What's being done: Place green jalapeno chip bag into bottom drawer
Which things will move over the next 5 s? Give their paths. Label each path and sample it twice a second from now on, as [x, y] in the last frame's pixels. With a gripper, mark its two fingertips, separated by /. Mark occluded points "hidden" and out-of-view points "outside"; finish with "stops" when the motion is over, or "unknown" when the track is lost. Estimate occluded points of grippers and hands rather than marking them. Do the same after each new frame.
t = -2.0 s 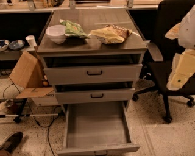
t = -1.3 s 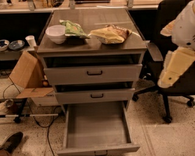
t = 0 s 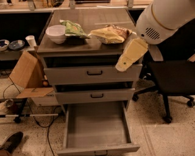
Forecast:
robot gripper: [120, 70]/[138, 23] [112, 68]/[130, 22] [91, 61]/[107, 19] [71, 54]/[85, 16] [65, 49]/[76, 16] [64, 46]/[73, 17] [64, 47]/[73, 18] [63, 46]/[72, 19] [63, 46]/[71, 20] [63, 46]/[72, 21] [66, 47]/[76, 23]

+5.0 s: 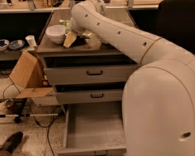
green jalapeno chip bag: [74, 30] [75, 28] [76, 26] [76, 25] [76, 22] [77, 17] [81, 11] [86, 10] [92, 12] [98, 15] [104, 21]
robot gripper: [66, 47]/[76, 23] [71, 41]/[78, 23] [76, 31]/[79, 24] [77, 26]/[79, 22] [78, 19]/[80, 16] [80, 11]/[82, 9] [85, 4]/[87, 1] [93, 2]/[94, 0] [101, 4]/[102, 0] [109, 8]/[111, 2] [118, 16]/[121, 7]

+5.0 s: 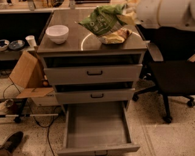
green jalapeno chip bag: [104, 21] [107, 33] [103, 50] [93, 69] [87, 81] [86, 88] [84, 95] [87, 100] [89, 105] [91, 117] [91, 127]
robot gripper: [118, 16]/[121, 7] [121, 29]/[122, 18] [117, 47]/[118, 36] [105, 67]/[104, 58] [97, 79]/[96, 72] [93, 86]/[93, 80] [90, 92]/[90, 87] [91, 98]/[91, 93] [92, 103]/[93, 98] [94, 116]/[95, 111] [95, 126]/[95, 122]

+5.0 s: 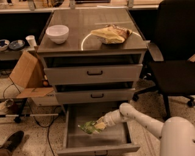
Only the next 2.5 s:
green jalapeno chip bag: [91, 127] [90, 132] [89, 135] stops
robot gripper: [95, 126]/[95, 122] [93, 131]/[93, 127] [92, 133]/[92, 129] [91, 134]/[92, 130] [89, 137]/[92, 128] [87, 140]/[92, 126]

